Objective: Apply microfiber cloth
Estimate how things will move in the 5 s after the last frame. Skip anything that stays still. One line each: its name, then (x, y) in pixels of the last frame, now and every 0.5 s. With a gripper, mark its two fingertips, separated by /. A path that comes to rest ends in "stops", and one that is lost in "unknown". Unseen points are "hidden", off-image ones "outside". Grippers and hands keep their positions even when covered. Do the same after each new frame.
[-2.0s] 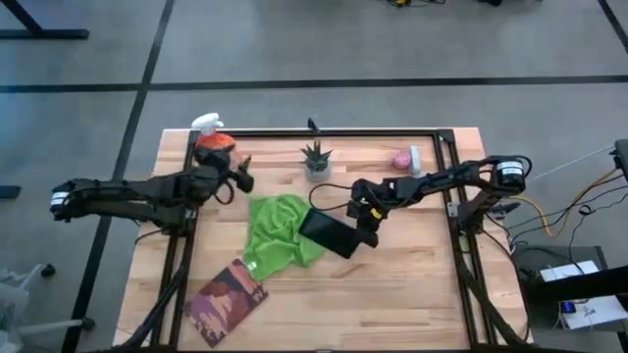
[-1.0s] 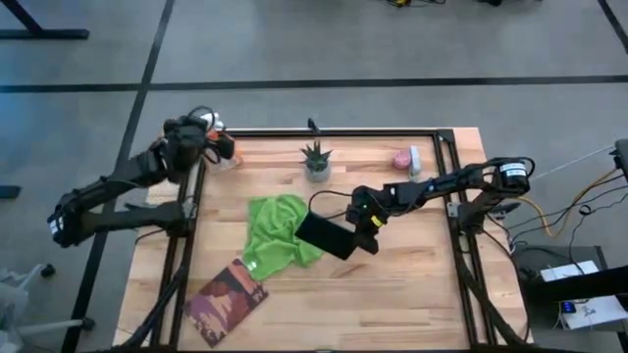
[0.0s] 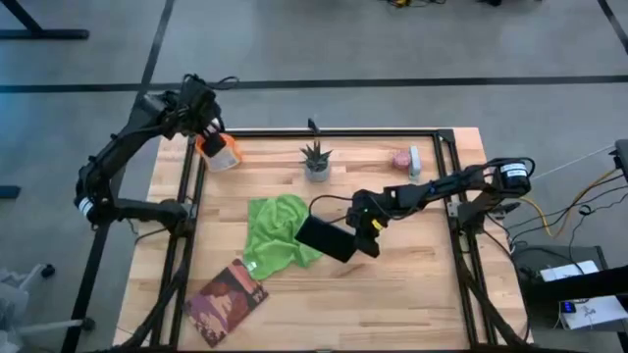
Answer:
orange spray bottle: (216, 146) (217, 145) (219, 146) (224, 149) (228, 154) (229, 154) (236, 157) (246, 173) (256, 196) (272, 218) (282, 224)
tablet with teal back: (327, 238) (327, 238) (326, 238) (326, 238) (326, 239) (326, 239) (326, 239) (325, 236) (329, 228) (344, 217) (355, 209)
left gripper: (215, 145)/(218, 129) (216, 142)/(219, 128) (219, 144)/(222, 131) (224, 147)/(227, 135) (227, 151)/(230, 138) (228, 152)/(232, 140) (230, 155)/(236, 144) (233, 169)/(241, 158) (239, 191)/(248, 181) (257, 212)/(265, 201) (270, 218)/(277, 207)
right gripper: (350, 241)/(352, 246) (350, 241)/(352, 246) (350, 241)/(352, 246) (349, 241)/(351, 246) (349, 242)/(351, 247) (349, 242)/(351, 247) (349, 242)/(351, 247) (348, 241)/(350, 246) (350, 235)/(352, 240) (360, 227)/(363, 230) (365, 222)/(369, 224)

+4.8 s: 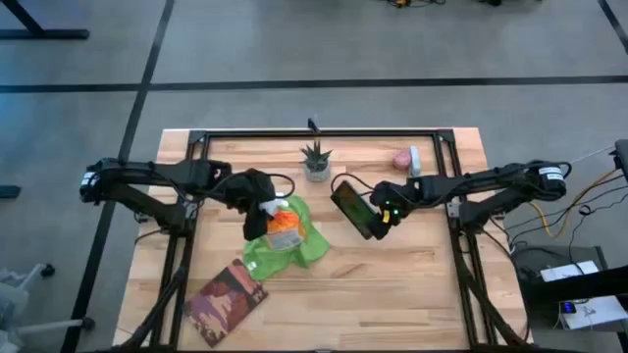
orange spray bottle: (282, 225) (283, 224) (283, 224) (284, 236) (287, 246) (280, 226) (276, 217) (281, 227) stops
tablet with teal back: (356, 210) (354, 208) (352, 205) (351, 205) (350, 205) (350, 205) (350, 205) (350, 205) (349, 201) stops
green microfiber cloth: (281, 235) (281, 235) (281, 235) (281, 236) (282, 236) (270, 220) (256, 201) stops
left gripper: (270, 219)/(277, 208) (271, 217)/(277, 207) (272, 216)/(278, 205) (275, 227)/(279, 216) (279, 235)/(283, 225) (273, 220)/(277, 209) (269, 212)/(274, 202) (274, 221)/(278, 210) (271, 222)/(276, 205) (256, 220)/(262, 197) (253, 222)/(257, 198)
right gripper: (366, 223)/(370, 225) (364, 221)/(368, 223) (362, 220)/(366, 222) (362, 220)/(366, 222) (362, 220)/(366, 222) (362, 220)/(366, 222) (362, 220)/(366, 222) (362, 219)/(365, 221) (358, 215)/(362, 217) stops

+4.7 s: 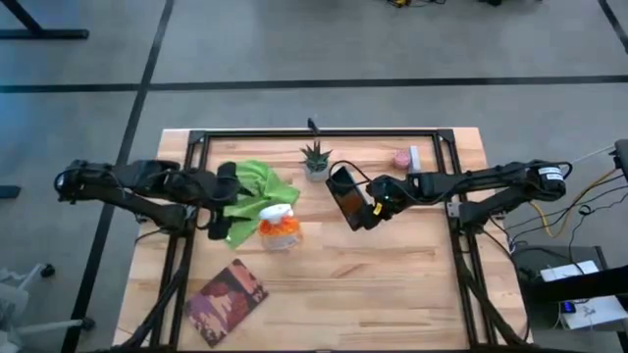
orange spray bottle: (279, 227) (280, 229) (281, 231) (282, 232) (289, 231) (297, 229) (300, 225) (302, 219) (303, 211) stops
tablet with teal back: (348, 198) (348, 196) (348, 195) (348, 193) (359, 185) (369, 177) (370, 182) (370, 187) (368, 187) (361, 188) (356, 189)
left gripper: (247, 220)/(253, 195) (256, 223)/(260, 199) (265, 227)/(267, 204) (274, 230)/(274, 208) (284, 229)/(283, 210) (295, 227)/(293, 211) (300, 224)/(296, 211) (305, 218)/(298, 207) (306, 211)/(298, 198) (293, 215)/(293, 189) (292, 214)/(296, 187)
right gripper: (356, 214)/(360, 215) (357, 213)/(360, 213) (357, 212)/(361, 211) (357, 211)/(361, 210) (367, 206)/(371, 204) (377, 202)/(382, 199) (377, 207)/(381, 204) (373, 211)/(378, 208) (369, 209)/(374, 207) (364, 208)/(369, 206) (361, 210)/(366, 208)

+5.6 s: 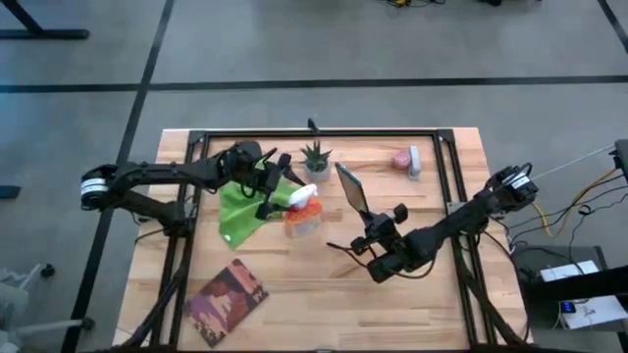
orange spray bottle: (303, 212) (305, 211) (308, 209) (310, 209) (311, 211) (311, 216) (310, 226) stops
tablet with teal back: (352, 190) (351, 190) (351, 190) (351, 190) (348, 188) (345, 188) (342, 189) stops
left gripper: (298, 209)/(306, 185) (303, 222)/(309, 192) (309, 218)/(313, 189) (310, 219)/(313, 191) (308, 222)/(312, 192) (307, 228)/(311, 198) (306, 237)/(310, 206) (298, 231)/(305, 204) (306, 228)/(311, 198) (310, 226)/(315, 196) (315, 227)/(322, 197)

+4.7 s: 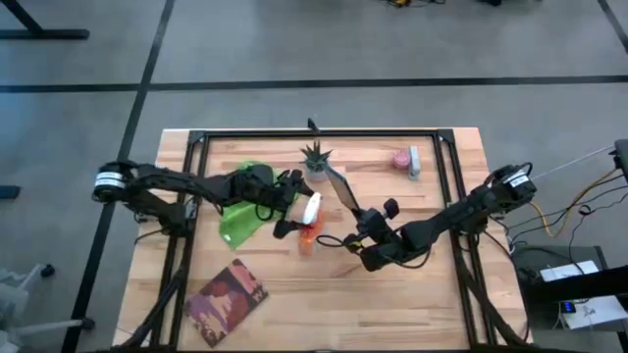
tablet with teal back: (342, 189) (338, 191) (339, 187) (333, 184) (332, 180) (332, 177) (336, 161) (331, 159) stops
right gripper: (353, 210)/(358, 207) (350, 211)/(355, 208) (356, 203)/(360, 200) (352, 199)/(355, 195) (347, 196)/(350, 192) (345, 194)/(348, 190) (345, 182)/(348, 178) stops

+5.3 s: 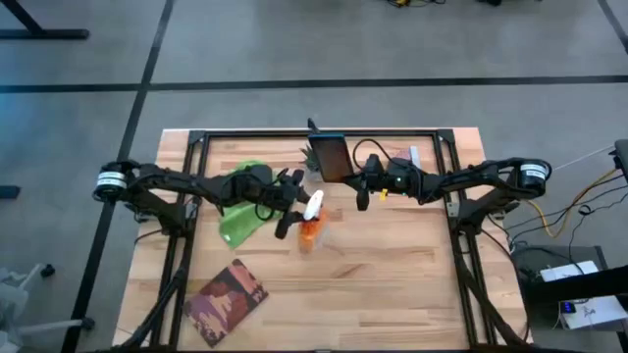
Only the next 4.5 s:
tablet with teal back: (331, 158) (335, 148) (336, 148) (342, 142) (350, 142) (359, 157) (355, 171) (354, 179) (366, 172) (358, 172)
right gripper: (341, 179)/(344, 176) (341, 172)/(344, 168) (341, 172)/(344, 168) (346, 167)/(349, 164) (354, 164)/(358, 161) (374, 174)/(378, 171) (378, 175)/(380, 176) (374, 176)/(376, 180) (361, 184)/(365, 184) (352, 186)/(355, 183)

